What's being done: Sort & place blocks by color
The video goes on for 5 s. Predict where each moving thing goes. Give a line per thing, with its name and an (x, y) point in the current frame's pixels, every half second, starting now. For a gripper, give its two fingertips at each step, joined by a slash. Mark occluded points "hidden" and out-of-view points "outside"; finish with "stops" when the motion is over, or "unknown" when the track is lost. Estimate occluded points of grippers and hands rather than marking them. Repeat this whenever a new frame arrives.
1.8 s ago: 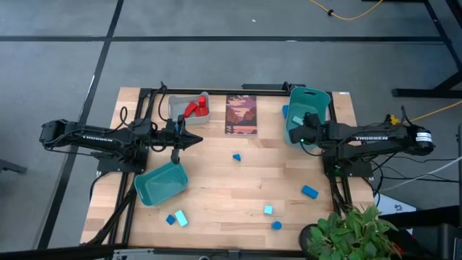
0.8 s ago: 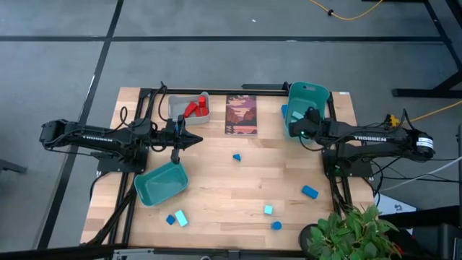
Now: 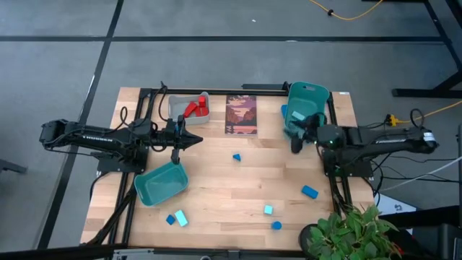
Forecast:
robot's left gripper: (203, 139)/(203, 139) (203, 139)/(203, 139) (203, 139)/(203, 139) (203, 139)/(203, 139) (204, 134)/(203, 142) (208, 173)/(204, 182) (194, 212)/(188, 220) (187, 217)/(181, 225) (187, 217)/(180, 228) (187, 217)/(179, 226) (187, 216)/(180, 224)
robot's right gripper: (283, 129)/(290, 122) (274, 152)/(273, 144) (273, 149)/(273, 149) stops

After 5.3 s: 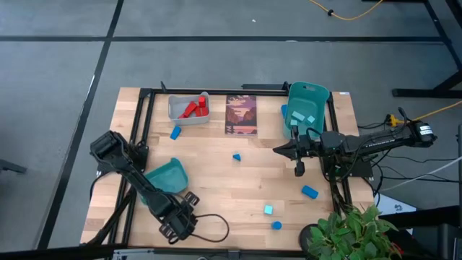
light blue rectangular block: hidden (207, 194) (211, 164) (216, 140) (230, 141) (243, 141) (246, 142) (248, 143) (248, 143) (248, 144) (268, 136)
robot's left gripper: (189, 214)/(185, 219) (210, 191)/(207, 197) (216, 150)/(216, 157) (217, 138)/(217, 145) (228, 141)/(228, 148) (247, 140)/(246, 146) (252, 141)/(252, 147) (252, 141)/(252, 147) (252, 140)/(252, 148) (252, 139)/(250, 150) (218, 127)/(218, 137)
robot's right gripper: (273, 151)/(273, 151) (273, 152)/(273, 152) (273, 152)/(273, 152) (273, 152)/(273, 152) (264, 149)/(264, 148) (254, 153)/(256, 141) (245, 158)/(245, 143) (241, 154)/(241, 144) (241, 153)/(241, 147) (242, 154)/(242, 148) (261, 145)/(262, 138)

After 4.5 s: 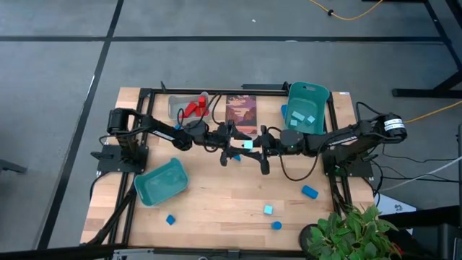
light blue rectangular block: (248, 144) (268, 136) (284, 130) hidden hidden hidden hidden hidden hidden (306, 129) hidden
robot's left gripper: (252, 139)/(250, 150) (218, 127)/(218, 137) (209, 129)/(209, 141) (210, 130)/(209, 141) (210, 130)/(209, 141) (210, 130)/(209, 141) (210, 130)/(209, 141) (210, 130)/(209, 141) (210, 130)/(209, 141) (210, 133)/(208, 145) (210, 136)/(208, 148)
robot's right gripper: (242, 154)/(242, 148) (261, 145)/(262, 138) (274, 132)/(276, 126) (296, 117)/(302, 113) (300, 123)/(306, 121) (299, 122)/(305, 121) (299, 123)/(305, 121) (299, 122)/(306, 120) (297, 113)/(304, 110) (273, 134)/(274, 126) (252, 147)/(252, 137)

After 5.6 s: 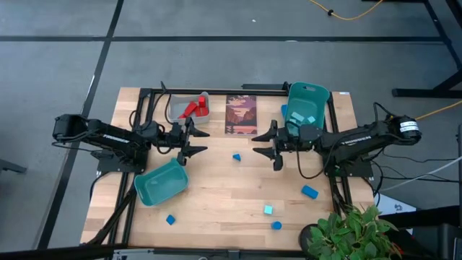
robot's right gripper: (252, 150)/(251, 141) (262, 190)/(262, 181) (265, 210)/(266, 200) (265, 213)/(266, 204) (265, 216)/(266, 207) (264, 216)/(265, 207) (264, 214)/(265, 205) (264, 216)/(266, 201) (266, 219)/(268, 204) (267, 220)/(267, 205) (270, 220)/(264, 206)

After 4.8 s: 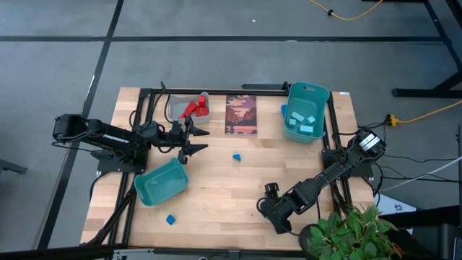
light blue cube: hidden hidden hidden hidden hidden (264, 160) (261, 149) (259, 136) (258, 129) hidden hidden
robot's right gripper: (268, 219)/(265, 204) (269, 219)/(263, 206) (268, 216)/(264, 207) (267, 214)/(264, 208) (275, 195)/(273, 188) (261, 174)/(262, 167) (256, 148)/(256, 141) (255, 146)/(256, 139) (264, 120)/(269, 115) (286, 108)/(292, 106) (304, 104)/(310, 104)

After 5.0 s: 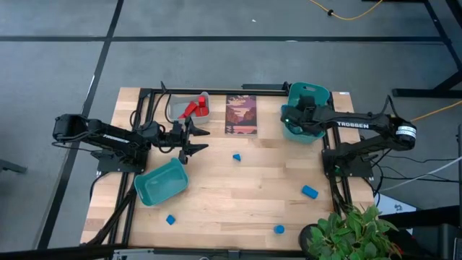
robot's left gripper: (210, 134)/(209, 145) (210, 134)/(209, 145) (210, 134)/(209, 145) (210, 134)/(209, 145) (210, 134)/(209, 145) (210, 133)/(209, 144) (210, 133)/(209, 144) (210, 133)/(209, 144) (210, 130)/(210, 141) (191, 143)/(198, 150) (169, 134)/(178, 138)
robot's right gripper: (304, 104)/(310, 104) (311, 109)/(317, 108) (305, 116)/(311, 115) (305, 120)/(311, 119) (304, 120)/(313, 118) (307, 110)/(316, 107) (285, 110)/(291, 104) (275, 143)/(274, 134) stops

